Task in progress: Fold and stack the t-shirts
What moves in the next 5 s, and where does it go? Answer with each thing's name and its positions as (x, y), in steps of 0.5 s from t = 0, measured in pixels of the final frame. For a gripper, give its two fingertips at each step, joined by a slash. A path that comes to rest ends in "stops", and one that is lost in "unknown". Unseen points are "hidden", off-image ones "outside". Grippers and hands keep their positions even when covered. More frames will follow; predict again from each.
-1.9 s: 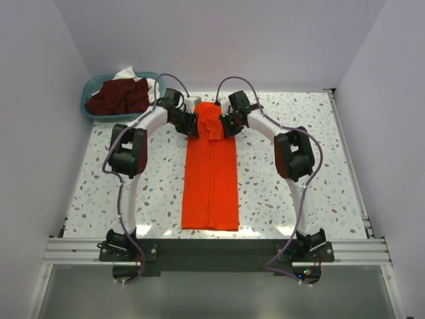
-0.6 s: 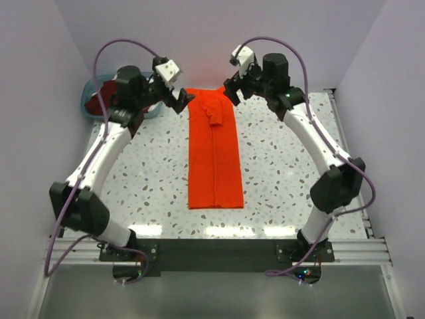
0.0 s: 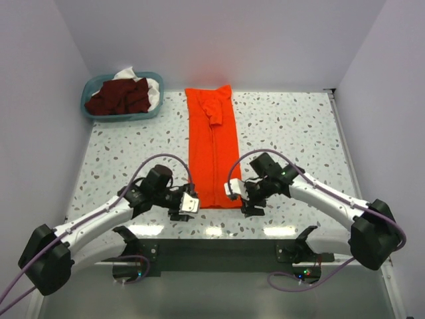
orange t-shirt: (214, 150) (214, 150) (214, 150) (214, 156) (214, 149) (213, 143) (213, 136) stops
robot's left gripper: (197, 198)/(194, 217) (196, 198)/(194, 212) (196, 202)/(195, 208) (195, 211)/(195, 211) (196, 188)/(196, 188) (196, 161)/(196, 161) (197, 139)/(197, 139) (194, 128)/(195, 135) (184, 133)/(186, 143) (192, 165)/(192, 176) (193, 171)/(192, 177)
robot's right gripper: (245, 215)/(241, 199) (241, 211)/(237, 199) (237, 206)/(236, 204) (236, 213)/(236, 213) (239, 195)/(239, 194) (233, 162)/(233, 162) (231, 141)/(231, 141) (231, 141)/(230, 132) (237, 147)/(237, 139) (236, 179)/(235, 172) (235, 173)/(235, 172)

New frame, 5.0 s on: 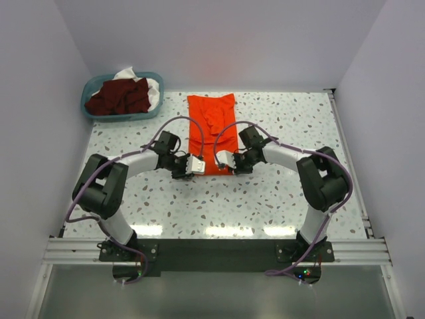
orange t-shirt: (212, 135) (212, 130) (212, 128) (217, 157) (217, 165) (216, 160) (215, 190) (214, 198) stops
robot's left gripper: (193, 170)/(192, 177) (193, 165)/(193, 165) (191, 147)/(191, 147) (189, 182)/(189, 182) (195, 148)/(195, 148) (197, 145)/(197, 146) (192, 174)/(192, 178) (211, 169)/(210, 176) (219, 178)/(217, 185) (219, 181)/(219, 181) (219, 177)/(219, 177)
robot's right gripper: (235, 174)/(235, 172) (234, 167)/(234, 167) (235, 148)/(235, 148) (244, 176)/(244, 176) (243, 156)/(243, 156) (238, 147)/(238, 147) (239, 179)/(238, 176) (229, 157)/(229, 156) (226, 159)/(226, 159) (221, 165)/(221, 165) (215, 178)/(215, 178)

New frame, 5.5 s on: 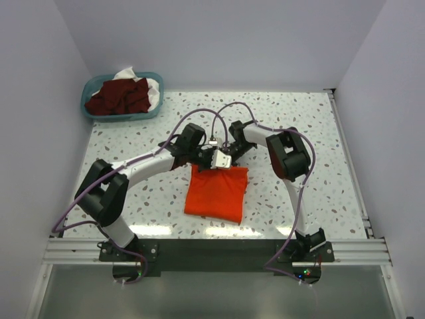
orange t-shirt: (216, 193) (216, 193) (216, 193) (216, 193) (216, 193) (216, 193) (221, 183) (228, 167) stops
robot's left gripper: (221, 167)/(221, 167) (220, 157)/(219, 165) (202, 148)/(203, 162) (198, 153)/(199, 163) (197, 160)/(198, 166) (197, 164)/(197, 164) (199, 155)/(199, 155) (203, 146)/(203, 146) (199, 132)/(204, 138) (227, 180)/(230, 181) (215, 186)/(217, 185)
robot's right gripper: (216, 181)/(216, 181) (218, 172)/(218, 171) (226, 151)/(229, 145) (242, 176)/(246, 171) (243, 172)/(244, 171) (244, 170)/(244, 170) (251, 165)/(251, 165) (252, 149)/(252, 149) (247, 141)/(253, 137) (233, 181)/(235, 182) (243, 186)/(245, 188)

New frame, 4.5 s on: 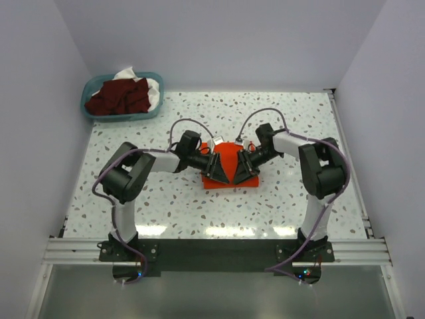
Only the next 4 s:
orange t-shirt: (229, 165) (231, 165) (231, 164) (229, 163) (207, 155) (154, 154) (114, 163) (107, 165) (104, 165)
robot's left gripper: (227, 182)/(229, 182) (214, 186)/(216, 185) (198, 165)/(205, 167) (223, 149)/(239, 157) (204, 152)/(221, 159) (127, 156)/(145, 162) (93, 165)/(113, 170) (84, 127)/(105, 134) (167, 103)/(185, 115)
robot's right gripper: (233, 182)/(235, 183) (244, 186)/(246, 188) (255, 166)/(261, 167) (271, 146)/(287, 144) (272, 147)/(288, 144) (273, 147)/(289, 144) (273, 145)/(288, 141) (272, 142)/(288, 139) (272, 140)/(289, 137)

